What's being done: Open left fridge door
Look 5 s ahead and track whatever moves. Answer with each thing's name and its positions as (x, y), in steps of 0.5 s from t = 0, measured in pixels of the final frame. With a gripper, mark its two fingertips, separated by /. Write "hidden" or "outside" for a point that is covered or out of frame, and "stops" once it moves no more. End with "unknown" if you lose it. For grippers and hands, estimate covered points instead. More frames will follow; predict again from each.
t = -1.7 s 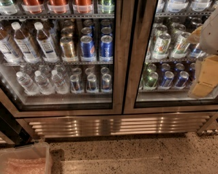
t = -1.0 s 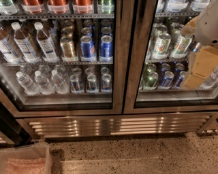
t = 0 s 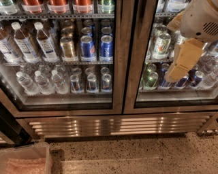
gripper: (167, 27)/(166, 80) (160, 23)/(159, 76) (151, 15)/(149, 68) (143, 7)/(139, 60) (139, 5)/(134, 58) (135, 5)/(129, 57) (132, 5)/(125, 57) (132, 4)/(124, 55) (130, 0)/(122, 51) (131, 1)/(120, 53) (132, 5)/(116, 55)

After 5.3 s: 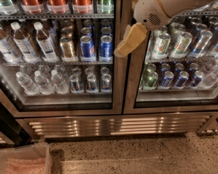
gripper: (131, 6)/(115, 55) (131, 6)/(115, 55) (131, 7)/(115, 55) (131, 7)/(114, 47) (131, 7)/(116, 39) (131, 7)/(118, 32) (131, 7)/(120, 29) (131, 7)/(120, 27) stops

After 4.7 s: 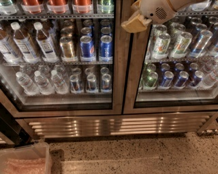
steel-framed glass fridge door: (65, 56) (65, 57) (65, 58) (66, 58) (66, 59) (66, 60) (66, 61) (66, 61) stops
gripper: (131, 7)/(121, 25) (131, 9)/(121, 27) (132, 11)/(122, 29) (132, 15)/(122, 31) (131, 21)/(122, 35) (130, 25)/(123, 38) (130, 27)/(123, 40) (129, 29)/(124, 40) (129, 31)/(123, 43) (128, 33)/(123, 44) (128, 37)/(124, 47)

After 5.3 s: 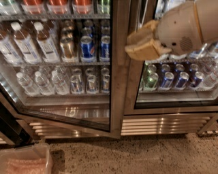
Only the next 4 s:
steel-framed glass fridge door: (66, 63) (66, 63) (65, 64) (64, 67) (61, 71) (44, 90) (17, 131) (11, 130) (3, 116)
gripper: (127, 39)/(125, 49) (126, 42)/(125, 51) (125, 54)/(125, 57) (140, 75)/(140, 79) (156, 82)/(157, 86) (151, 71)/(151, 74) (148, 66)/(148, 69) (152, 61)/(147, 77) (165, 46)/(146, 102)

